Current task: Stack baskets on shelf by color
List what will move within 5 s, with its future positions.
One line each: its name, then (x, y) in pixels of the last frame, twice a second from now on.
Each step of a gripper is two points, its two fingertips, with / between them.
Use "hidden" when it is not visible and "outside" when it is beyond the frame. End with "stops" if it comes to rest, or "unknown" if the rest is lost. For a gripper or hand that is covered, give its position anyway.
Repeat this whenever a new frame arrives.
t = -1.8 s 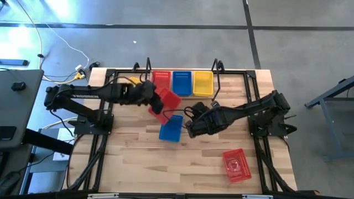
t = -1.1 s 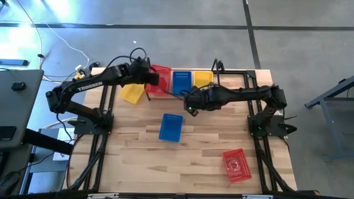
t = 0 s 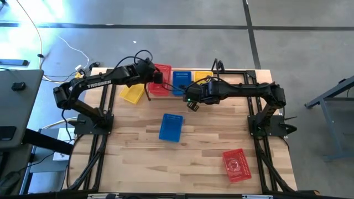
robot's left gripper: (152, 76)/(152, 76) (153, 77)/(153, 77) (153, 78)/(154, 78) (153, 77)/(154, 77) (151, 76)/(153, 76) (151, 77)/(153, 77) (159, 78)/(160, 79) (149, 88)/(150, 90) (141, 99)/(142, 101) (135, 102)/(136, 104) (133, 101)/(134, 103)
robot's right gripper: (196, 93)/(198, 90) (196, 93)/(198, 90) (198, 93)/(199, 90) (198, 93)/(200, 90) (198, 93)/(200, 91) (199, 93)/(200, 91) (198, 99)/(199, 97) (188, 121)/(189, 118) (177, 137)/(177, 132) (170, 143)/(170, 137) (171, 146)/(171, 140)

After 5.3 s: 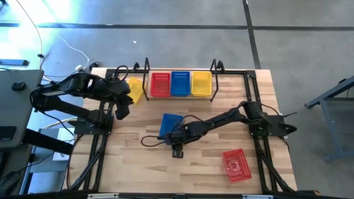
blue plastic basket: (171, 128) (171, 120) (171, 112) (174, 97) (180, 81) (179, 80) (180, 79) (180, 81) stops
robot's left gripper: (133, 101)/(134, 103) (133, 101)/(134, 103) (133, 101)/(134, 103) (133, 99)/(134, 102) (132, 95)/(134, 99) (131, 92)/(133, 95) stops
robot's right gripper: (172, 146)/(173, 141) (174, 143)/(174, 143) (173, 136)/(173, 136) (178, 110)/(178, 110) (185, 90)/(185, 90) (184, 91)/(184, 91) (184, 89)/(184, 89) stops

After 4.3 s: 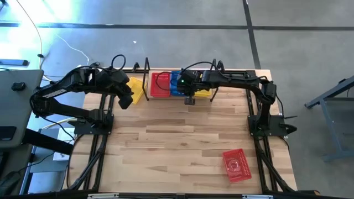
robot's left gripper: (131, 90)/(133, 93) (131, 90)/(133, 93) (131, 90)/(133, 93) (124, 93)/(127, 97) (123, 106)/(125, 110) (127, 114)/(129, 118) (131, 108)/(133, 111) (138, 105)/(140, 108) (135, 99)/(137, 102) (132, 99)/(134, 102) (131, 99)/(132, 100)
robot's right gripper: (184, 91)/(184, 88) (184, 90)/(184, 89) (184, 92)/(184, 88) (183, 83)/(184, 79) (185, 73)/(186, 69) (187, 70)/(188, 66) (189, 68)/(190, 64) stops

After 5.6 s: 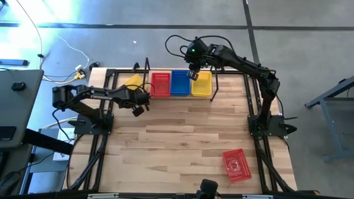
yellow plastic basket: (134, 88) (122, 78) (127, 67) (135, 69) (146, 94) (148, 115) (151, 121) (154, 123) (157, 123) (159, 122) (168, 112)
robot's left gripper: (131, 100)/(132, 100) (123, 92)/(123, 92) (121, 77)/(121, 77) (129, 80)/(129, 80) (134, 102)/(134, 102) (131, 118)/(131, 118) (135, 125)/(135, 125) (141, 126)/(141, 126) (142, 125)/(142, 125) (145, 121)/(144, 123) (147, 113)/(144, 121)
robot's right gripper: (190, 66)/(191, 63) (190, 66)/(191, 63) (189, 71)/(191, 67) (188, 83)/(189, 79) (185, 106)/(186, 102) (182, 128)/(181, 123) (169, 133)/(167, 128) (171, 134)/(168, 129) (173, 131)/(172, 129) (173, 129)/(173, 129) (176, 123)/(176, 123)

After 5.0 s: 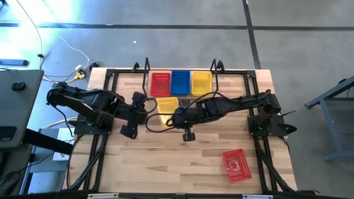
yellow plastic basket: (168, 112) (179, 101) (191, 90) (202, 78) (202, 79) (202, 80) stops
robot's left gripper: (147, 113)/(144, 121) (147, 106)/(146, 114) (147, 97)/(146, 105) (146, 91)/(147, 100) (148, 89)/(149, 97) (148, 89)/(149, 97) (148, 89)/(149, 97) (149, 91)/(149, 99) (149, 93)/(150, 101) (150, 96)/(150, 104) (149, 96)/(151, 104)
robot's right gripper: (176, 123)/(176, 123) (186, 111)/(186, 111) (200, 94)/(200, 94) (204, 89)/(204, 89) (204, 90)/(204, 90) (204, 90)/(204, 89) (203, 90)/(204, 87) (204, 104)/(205, 101) (210, 127)/(212, 124) (223, 142)/(226, 140) (235, 149)/(239, 146)

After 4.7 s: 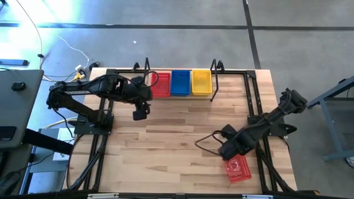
red plastic basket: (237, 165) (237, 165) (237, 165) (231, 162) (221, 158) (207, 145) (187, 122) (178, 113) (174, 112) (170, 111) (169, 112)
robot's left gripper: (149, 96)/(150, 104) (149, 96)/(151, 104) (151, 96)/(153, 104) (151, 96)/(153, 104) (152, 98)/(154, 105) (158, 106)/(159, 115) (162, 118)/(161, 126) (167, 122)/(165, 130) (167, 122)/(165, 130) (165, 122)/(163, 127) (164, 124)/(164, 124)
robot's right gripper: (229, 144)/(232, 142) (239, 151)/(243, 149) (245, 158)/(249, 156) (244, 161)/(248, 159) (237, 160)/(237, 160) (214, 141)/(214, 141) (197, 121)/(197, 121) (187, 112)/(187, 112) (181, 111)/(181, 111) (177, 110)/(177, 110) (177, 111)/(178, 110)

